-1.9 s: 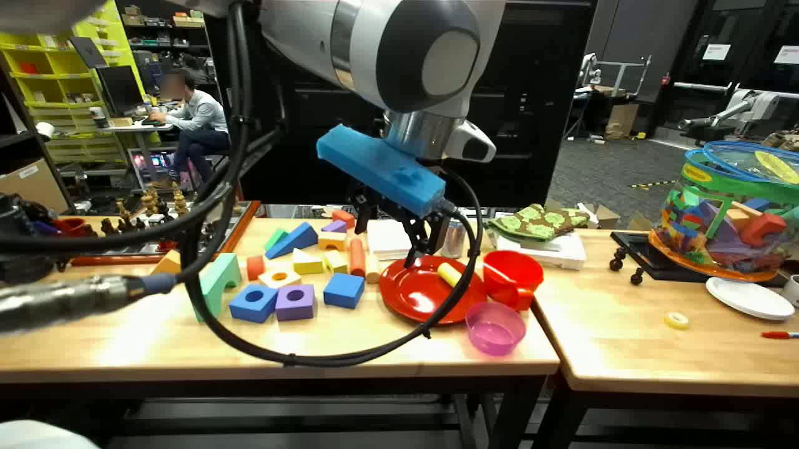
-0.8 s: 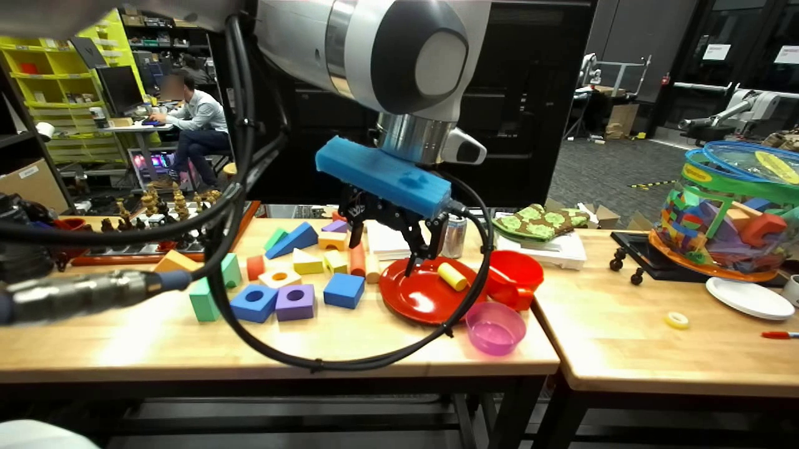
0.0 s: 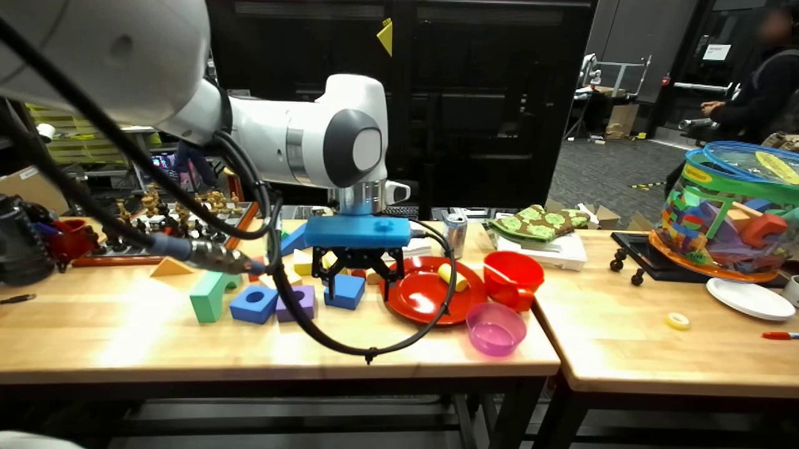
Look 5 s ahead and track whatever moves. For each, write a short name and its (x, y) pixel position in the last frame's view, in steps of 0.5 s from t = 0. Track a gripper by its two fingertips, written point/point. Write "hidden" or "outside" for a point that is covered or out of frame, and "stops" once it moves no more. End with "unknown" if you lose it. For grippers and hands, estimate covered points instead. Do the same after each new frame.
gripper: (384, 299)/(335, 298) (346, 325)/(297, 331) (340, 326)/(291, 335) (339, 329)/(290, 342) (328, 322)/(284, 340) (316, 309)/(275, 329) (321, 284)/(283, 302) (339, 292)/(299, 302) (337, 303)/(297, 308) (334, 302)/(294, 307) (325, 297)/(285, 302)

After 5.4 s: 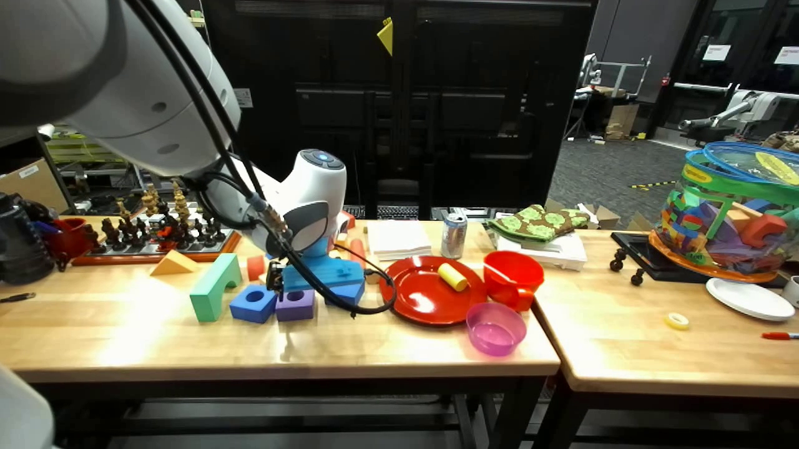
purple block with hole: (295, 302) (295, 302) (295, 302) (295, 302) (295, 302) (295, 302) (295, 302) (292, 304) (290, 306) (284, 302) (268, 294)
blue block with hole: (253, 303) (253, 303) (253, 303) (253, 303) (253, 303) (253, 303) (253, 303) (249, 305) (245, 306) (241, 306) (237, 306)
gripper: (322, 294)/(282, 299) (319, 294)/(280, 299) (318, 297)/(278, 300) (320, 303)/(280, 304) (317, 303)/(277, 303) (315, 295)/(278, 295) (314, 298)/(282, 297) (314, 298)/(289, 298) (306, 301)/(296, 300) (304, 300)/(293, 300) (282, 282)/(271, 285)

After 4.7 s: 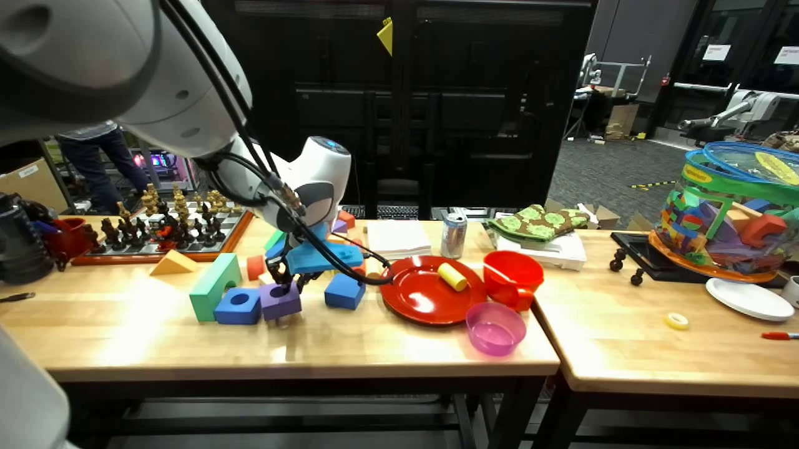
purple block with hole: (280, 299) (257, 290) (245, 285) (246, 280) (252, 272) (256, 267) (242, 270) (237, 262) (231, 260) (226, 259) (221, 257)
gripper: (297, 292)/(286, 294) (271, 275)/(260, 280) (256, 273)/(246, 281) (251, 257)/(243, 266) (259, 250)/(251, 260) (264, 246)/(257, 256) (247, 248)/(241, 257) (242, 241)/(237, 250) (235, 243)/(231, 252) (226, 242)/(222, 251) (218, 237)/(215, 247)

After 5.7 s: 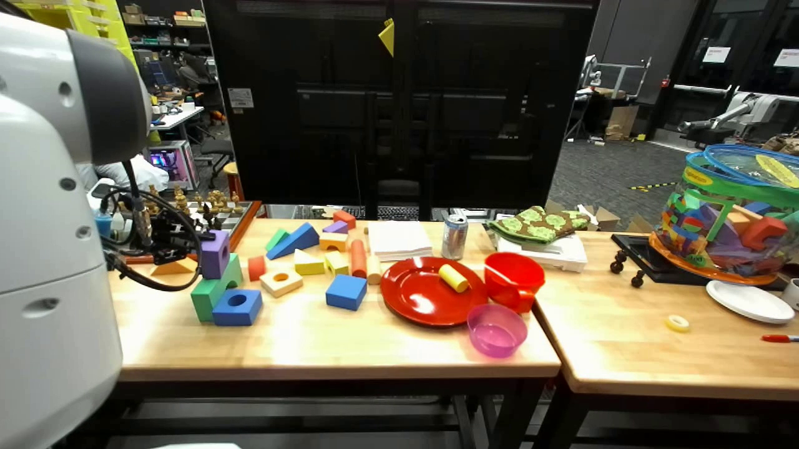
gripper: (216, 236)/(214, 245) (214, 231)/(211, 247) (203, 223)/(197, 256) (175, 220)/(172, 254) (123, 213)/(118, 253) (94, 200)/(67, 245) (145, 194)/(97, 233) (249, 215)/(201, 247) (313, 242)/(272, 271) (328, 270)/(299, 299) (323, 266)/(302, 293)

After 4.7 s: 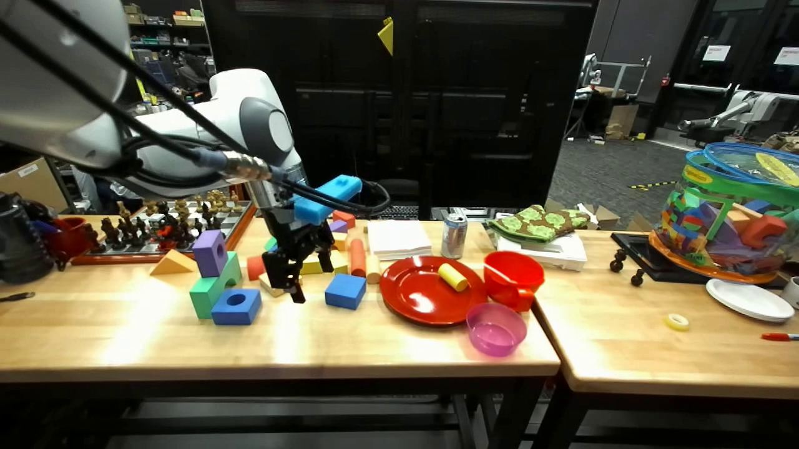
gripper: (328, 273)/(303, 301) (319, 260)/(299, 287) (320, 257)/(299, 284) (316, 260)/(300, 286) (321, 245)/(316, 265) (344, 242)/(355, 250) (353, 245)/(375, 238) (337, 250)/(371, 233) (273, 262)/(310, 246) (286, 254)/(323, 240) (285, 254)/(323, 240)

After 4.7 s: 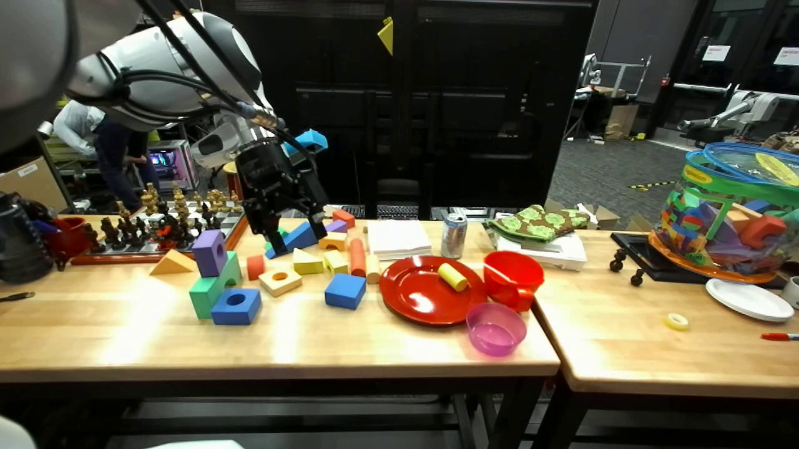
gripper: (286, 254)/(323, 240) (285, 256)/(322, 241) (293, 242)/(327, 235) (290, 239)/(323, 244) (272, 248)/(304, 256) (285, 249)/(318, 254) (270, 279)/(305, 271) (268, 285)/(303, 276) (268, 286)/(304, 277) (270, 284)/(305, 274) (266, 274)/(302, 262)

